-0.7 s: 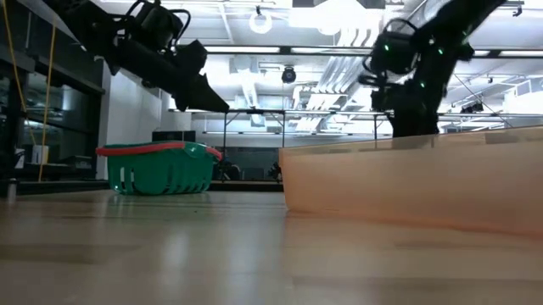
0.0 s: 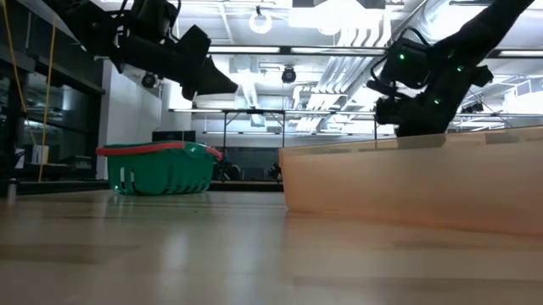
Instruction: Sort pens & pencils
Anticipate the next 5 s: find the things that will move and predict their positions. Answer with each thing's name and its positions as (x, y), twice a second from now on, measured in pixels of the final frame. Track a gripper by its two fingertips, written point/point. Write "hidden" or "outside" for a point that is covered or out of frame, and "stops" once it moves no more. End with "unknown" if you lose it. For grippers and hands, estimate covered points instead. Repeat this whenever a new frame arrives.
robot's left gripper: (236, 90)/(238, 88) (238, 82)/(240, 80) (231, 51)/(234, 50) (213, 32)/(216, 30) (220, 45)/(221, 40) (213, 50)/(215, 45) (210, 51)/(213, 47) (222, 45)/(223, 40) (230, 50)/(231, 46) (201, 72)/(201, 72) (158, 91)/(158, 91)
robot's right gripper: (392, 180)/(394, 184) (379, 179)/(378, 182) (359, 152)/(362, 153) (339, 64)/(345, 72) outside/(350, 7) (378, 24)/(381, 37) (402, 52)/(404, 62) (408, 81)/(408, 84) (409, 109)/(410, 110) stops

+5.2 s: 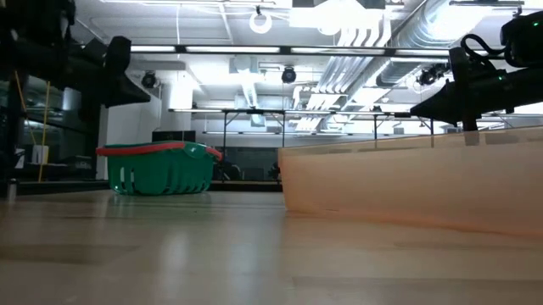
robot's left gripper: (151, 98)/(151, 98) (149, 127)/(149, 127) (155, 120)/(155, 120) (162, 84)/(162, 84) stops

